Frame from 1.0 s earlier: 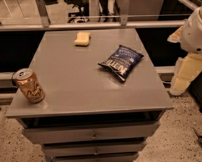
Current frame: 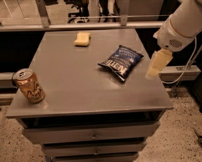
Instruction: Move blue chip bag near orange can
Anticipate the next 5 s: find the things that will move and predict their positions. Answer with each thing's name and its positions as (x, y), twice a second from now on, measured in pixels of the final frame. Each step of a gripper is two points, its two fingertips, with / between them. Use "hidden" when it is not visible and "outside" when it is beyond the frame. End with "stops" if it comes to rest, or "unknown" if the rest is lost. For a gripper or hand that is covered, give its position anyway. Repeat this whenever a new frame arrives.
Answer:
blue chip bag: (122, 62) (122, 62) (122, 62) (121, 62) (120, 61) (118, 57) (116, 46) (114, 45) (112, 44) (97, 49) (73, 62)
robot gripper: (149, 78)/(154, 36) (134, 72)/(143, 40) (118, 71)/(128, 48) (113, 70)/(121, 51) (112, 67)/(116, 54) (115, 61)/(117, 54) (113, 51)/(114, 47) (112, 51)/(113, 47) (110, 51)/(110, 47) (96, 56)/(96, 52) (74, 68)/(74, 64)

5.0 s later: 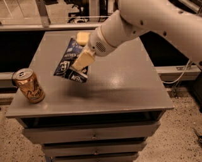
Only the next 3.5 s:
blue chip bag: (73, 62) (66, 71) (61, 78) (58, 80) (56, 81) (58, 81) (60, 83) (59, 83)
robot gripper: (74, 68)/(74, 64) (67, 78)/(67, 73) (63, 84)/(63, 79) (60, 86)/(60, 81) (58, 87)/(58, 82) (60, 89)/(60, 77) (63, 94)/(65, 69) (84, 80)/(96, 49)

